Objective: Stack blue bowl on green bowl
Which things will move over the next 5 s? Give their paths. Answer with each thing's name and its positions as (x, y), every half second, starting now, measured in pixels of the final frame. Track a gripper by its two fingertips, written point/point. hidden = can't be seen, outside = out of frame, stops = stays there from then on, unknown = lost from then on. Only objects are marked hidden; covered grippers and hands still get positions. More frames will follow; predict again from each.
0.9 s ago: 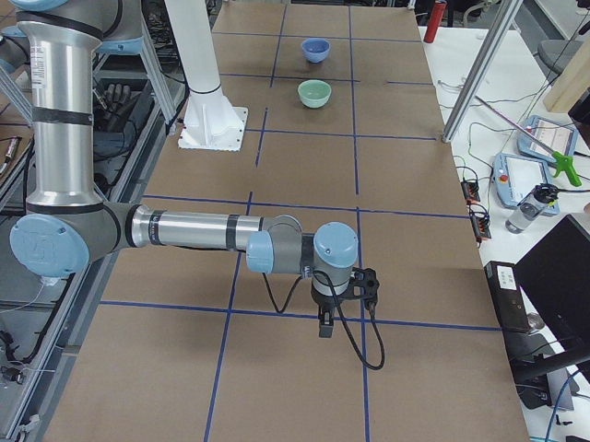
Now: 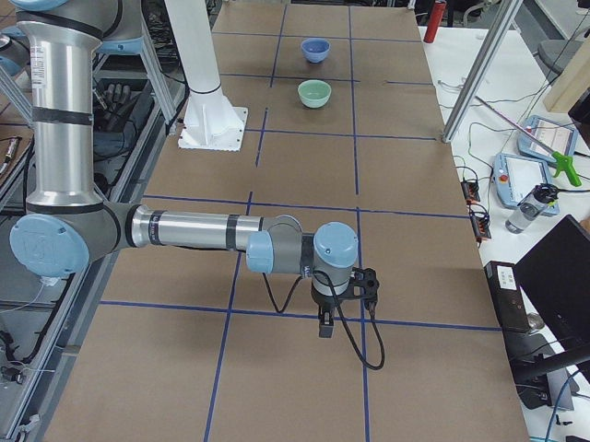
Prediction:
blue bowl: (315, 50) (315, 50) (315, 50) (315, 50) (316, 50) (318, 51) (321, 54) (321, 63) (317, 80) (316, 86) (315, 88)
left gripper: outside (324, 20)/(324, 19) (322, 27)/(322, 25) (320, 39)/(320, 36) (319, 43)/(319, 40) (318, 42)/(318, 40) (319, 45)/(319, 43) (318, 54)/(318, 52) (314, 70)/(314, 68) (314, 76)/(314, 73) (315, 76)/(315, 73)

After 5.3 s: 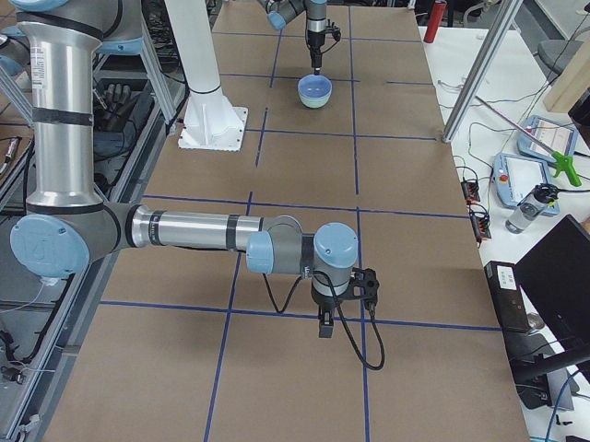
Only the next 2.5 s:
left gripper: (316, 76)/(316, 73) (319, 49)/(319, 46) (323, 21)/(323, 19) outside outside outside

